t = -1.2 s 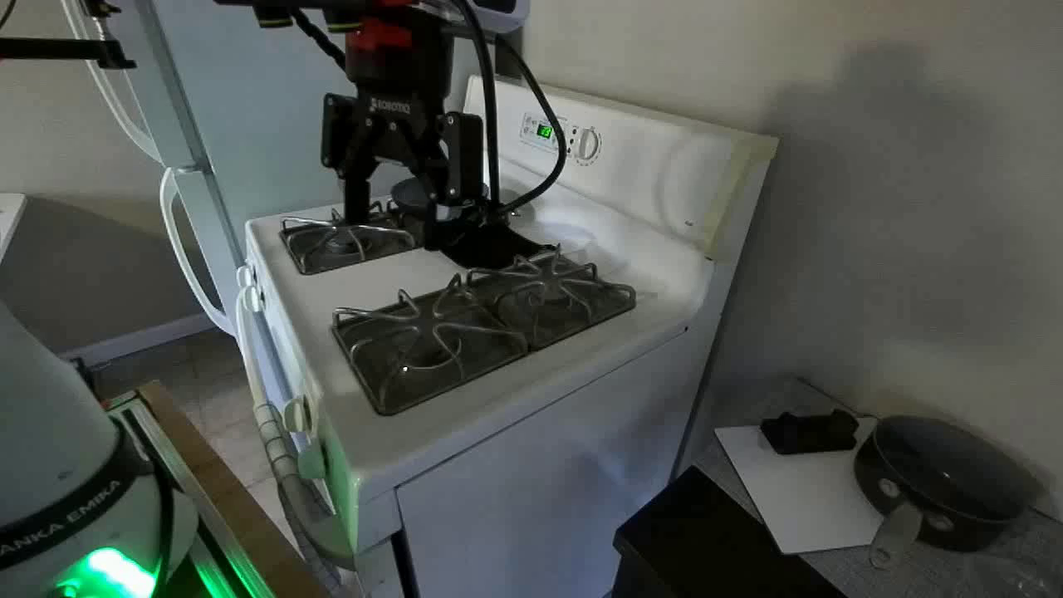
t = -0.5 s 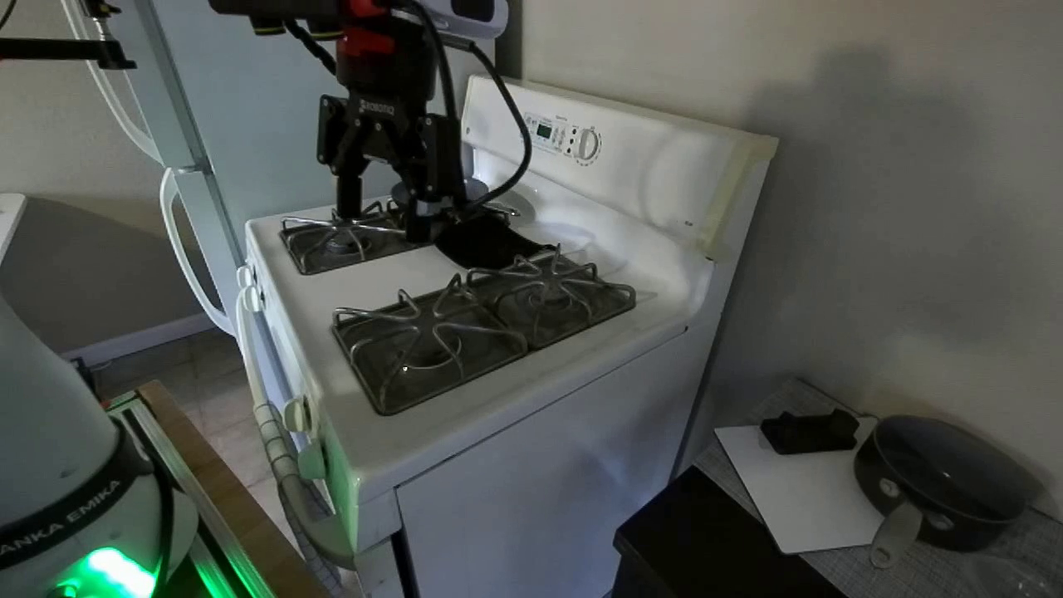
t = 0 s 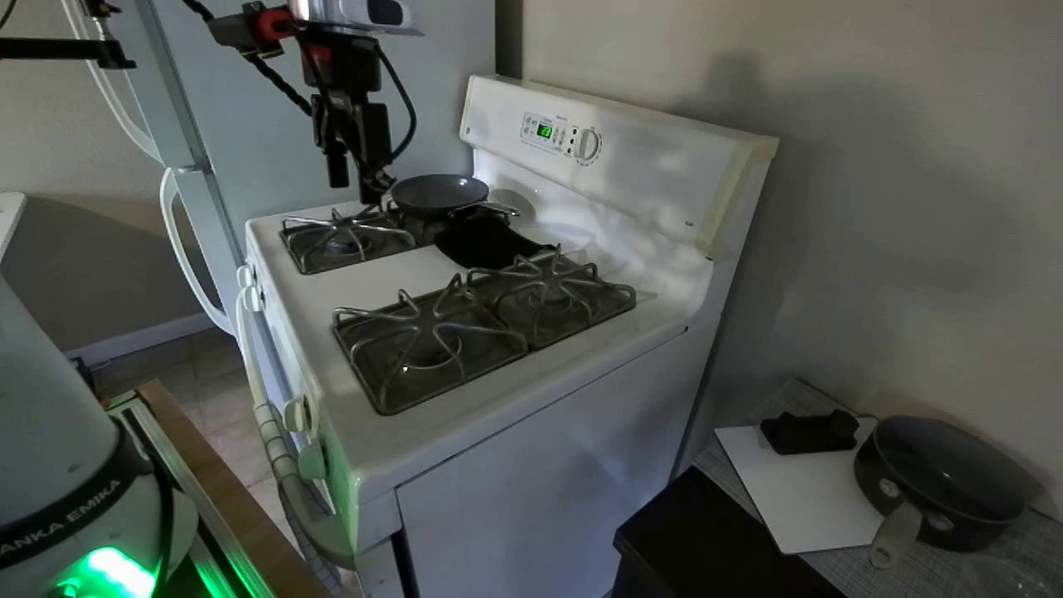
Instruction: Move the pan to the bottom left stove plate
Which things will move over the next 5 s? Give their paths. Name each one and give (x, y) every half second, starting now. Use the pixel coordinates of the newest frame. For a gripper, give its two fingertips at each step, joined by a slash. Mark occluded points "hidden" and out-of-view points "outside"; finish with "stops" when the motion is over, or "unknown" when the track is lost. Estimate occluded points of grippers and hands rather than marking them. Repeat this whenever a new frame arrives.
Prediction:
gripper: (374, 204)/(343, 190) (398, 176)/(376, 162) (406, 172)/(385, 158) (426, 171)/(405, 151) (428, 183)/(406, 164) (429, 196)/(410, 178) (437, 212)/(422, 194) (436, 219)/(424, 204) (429, 219)/(426, 214) stops

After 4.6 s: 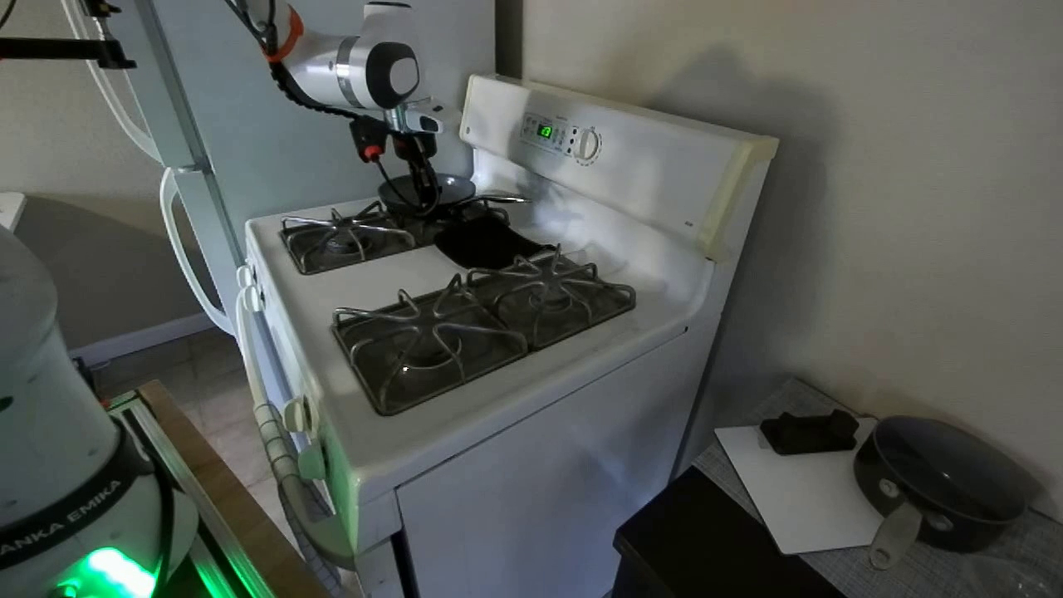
small dark frying pan: (430, 194) (420, 194) (416, 196) (404, 199) (388, 201) (371, 204) (359, 206) (353, 206) stops
gripper: (430, 216)/(429, 215) (429, 214)/(429, 214) (426, 215)/(426, 215) (415, 219)/(415, 219) (400, 223)/(400, 223) (384, 225)/(384, 225) (372, 228)/(372, 228) (367, 228)/(367, 228) (364, 231)/(363, 230) (365, 237)/(354, 224) (365, 200)/(348, 180)

